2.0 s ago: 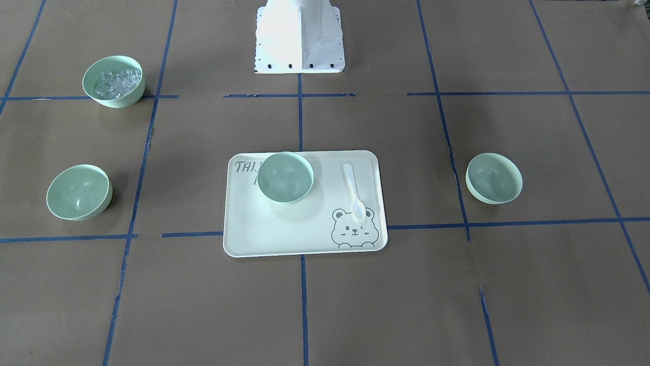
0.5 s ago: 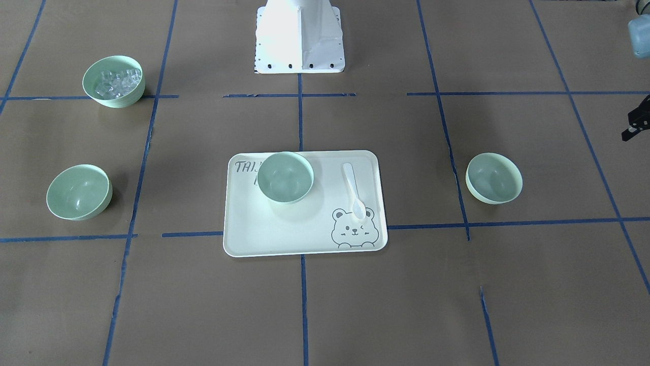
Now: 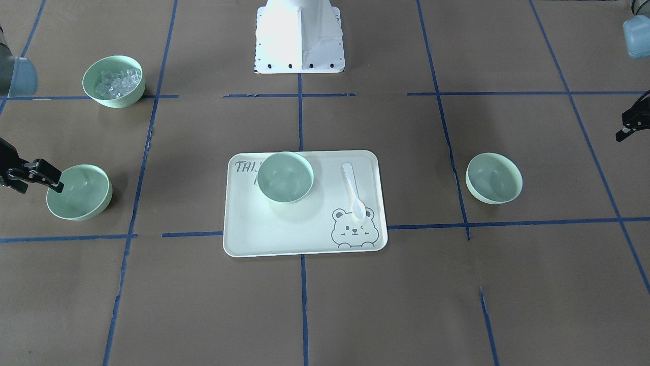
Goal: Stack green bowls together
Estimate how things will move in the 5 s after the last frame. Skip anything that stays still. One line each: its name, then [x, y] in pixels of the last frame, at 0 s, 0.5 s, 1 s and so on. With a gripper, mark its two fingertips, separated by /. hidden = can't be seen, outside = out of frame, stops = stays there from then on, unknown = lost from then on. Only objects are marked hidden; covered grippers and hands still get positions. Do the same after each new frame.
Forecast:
empty green bowl: [79, 192] [82, 194] [85, 196] [94, 195] [172, 181] [269, 167] [278, 168] [285, 169] stops
robot's left gripper: outside/[621, 139] outside/[621, 138] outside/[620, 137] outside/[620, 135] outside/[618, 133] outside/[618, 134] outside/[618, 134] outside/[618, 134] outside/[616, 135] [599, 157]/[560, 146] [538, 170]/[506, 164]
robot's right gripper: [61, 189]/[25, 190] [70, 196]/[40, 195] [69, 201]/[58, 201] [72, 195]/[70, 195] [178, 186]/[177, 186] [257, 164]/[256, 164] [263, 166]/[261, 166] [263, 169]/[262, 169] [271, 172]/[255, 170] [246, 173]/[212, 167] [178, 174]/[144, 170]

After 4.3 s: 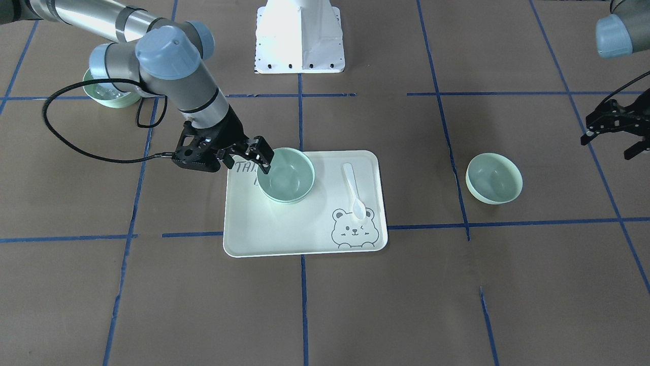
empty green bowl: [494, 178] [494, 178] [494, 178] [485, 177] [452, 174] [420, 170] [322, 166] [290, 166] [284, 167] stops
robot's left gripper: [625, 156]/[584, 142] [544, 164]/[511, 157] [536, 178]/[506, 173] [526, 179]/[504, 176] [509, 176]/[507, 176] [428, 171]/[426, 171] [331, 163]/[329, 163] [312, 165]/[310, 165] [314, 165]/[312, 165] [325, 166]/[305, 166] [372, 157]/[336, 152]
robot's right gripper: [264, 172]/[235, 168] [190, 173]/[156, 169] [173, 175]/[138, 171] [172, 175]/[137, 172] [170, 175]/[135, 171] [156, 177]/[122, 173] [131, 181]/[96, 177] [130, 180]/[94, 177] [129, 180]/[94, 177] [129, 180]/[93, 177] [100, 184]/[64, 181]

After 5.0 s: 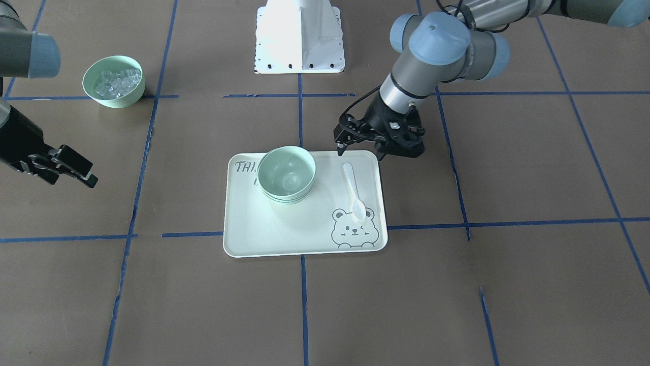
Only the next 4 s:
robot's left gripper: [377, 157]/[342, 151] [490, 157]/[452, 145] outside/[614, 147] outside outside outside stops
robot's right gripper: [95, 185]/[58, 182] outside outside outside outside outside outside stops

